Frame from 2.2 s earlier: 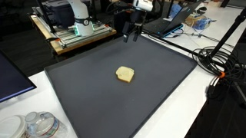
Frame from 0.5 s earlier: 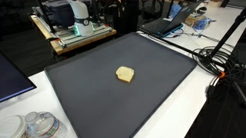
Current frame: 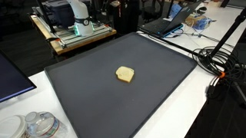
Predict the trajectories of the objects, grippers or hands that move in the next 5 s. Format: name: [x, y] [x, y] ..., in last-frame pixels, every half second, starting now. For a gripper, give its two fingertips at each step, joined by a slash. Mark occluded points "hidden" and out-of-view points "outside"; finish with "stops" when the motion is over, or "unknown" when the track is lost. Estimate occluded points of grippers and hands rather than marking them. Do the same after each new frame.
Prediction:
gripper: [108, 21]/[123, 15] [110, 24]/[126, 18] [116, 48]/[130, 41] [117, 61]/[130, 55] [118, 67]/[131, 63] [117, 67]/[130, 65] [116, 69]/[129, 67] [116, 71]/[129, 70] [116, 73]/[129, 73] [115, 76]/[126, 75] [117, 77]/[121, 76]

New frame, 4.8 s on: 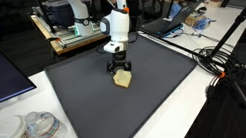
slice of bread: [122, 78] [126, 78] [129, 78] [131, 79] [132, 79] [132, 79] [132, 79] [132, 79] [132, 79] [133, 81] [136, 82]
gripper: [115, 77]/[123, 76] [121, 76]/[121, 76] [124, 74]/[124, 74] [127, 72]/[127, 72] [131, 68]/[131, 68] [131, 66]/[134, 64] [126, 66]/[136, 61] [125, 70]/[136, 64] [123, 76]/[134, 70] [123, 78]/[135, 72] [126, 79]/[135, 75]

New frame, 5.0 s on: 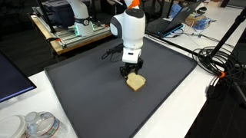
slice of bread: [136, 82] [139, 82] [140, 79] [140, 76] [138, 72] [136, 71] stops
gripper: [126, 79]/[135, 75] [132, 77]/[135, 76] [136, 77]/[137, 76] [134, 72]/[135, 71] [132, 68]/[133, 68] [130, 67]/[131, 66] [129, 67]/[130, 66] [129, 64]/[134, 60] [126, 55]/[134, 49] [126, 50]/[134, 44] [132, 51]/[140, 46]

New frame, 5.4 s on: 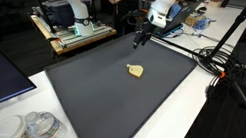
gripper: [135, 48]/[142, 45] [139, 49]/[146, 48] [143, 55]/[150, 55] [147, 58]/[154, 57] [144, 53]/[152, 53] [137, 51]/[146, 49] [126, 53]/[137, 48] [123, 53]/[135, 45] [117, 54]/[128, 46] [114, 54]/[125, 46] [113, 59]/[124, 49]

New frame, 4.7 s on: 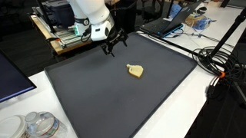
gripper: [113, 56]/[125, 47] [111, 62]/[122, 52] [110, 70]/[121, 59] [111, 77]/[122, 66] [118, 78]/[127, 65] [125, 74]/[135, 63] [130, 70]/[141, 62] [133, 65]/[144, 60] [139, 61]/[149, 58] [144, 59]/[152, 57] [143, 59]/[151, 57]

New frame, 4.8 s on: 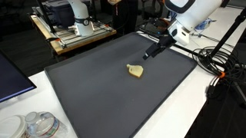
gripper: [144, 58]/[152, 57] [142, 58]/[151, 57] [146, 51]/[154, 49] [141, 48]/[150, 47] [133, 50]/[143, 47] [125, 52]/[136, 46] [127, 54]/[137, 46] [123, 62]/[133, 53] [127, 67]/[137, 58] [128, 72]/[137, 64] [131, 75]/[138, 66]

